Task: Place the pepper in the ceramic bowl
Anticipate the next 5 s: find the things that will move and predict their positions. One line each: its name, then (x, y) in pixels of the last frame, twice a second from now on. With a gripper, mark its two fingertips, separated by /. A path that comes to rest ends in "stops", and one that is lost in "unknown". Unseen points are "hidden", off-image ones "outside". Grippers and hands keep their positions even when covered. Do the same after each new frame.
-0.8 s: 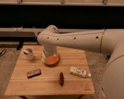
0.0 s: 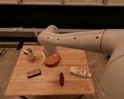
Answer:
dark red pepper: (62, 79) (62, 79) (62, 79) (62, 79) (62, 79) (62, 79) (62, 79) (62, 79) (62, 79) (62, 79) (62, 76)
robot's right gripper: (45, 62)/(58, 55) (45, 62)/(58, 55) (45, 62)/(58, 55) (45, 62)/(58, 55) (46, 64)/(59, 57) (51, 75)/(64, 69) (52, 82)/(65, 78) (54, 82)/(68, 81) (56, 83)/(69, 82) (58, 82)/(67, 81) (62, 80)/(64, 80)

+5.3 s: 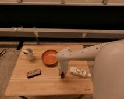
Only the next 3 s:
dark red pepper: (63, 73) (59, 66) (55, 59) (51, 52) (51, 54) (54, 57) (54, 57)
robot's right gripper: (63, 75)/(64, 75) (64, 65)/(65, 64) (58, 57)/(59, 56) (48, 55)/(54, 53) (45, 57)/(56, 53) (47, 57)/(58, 53) (47, 57)/(57, 53)

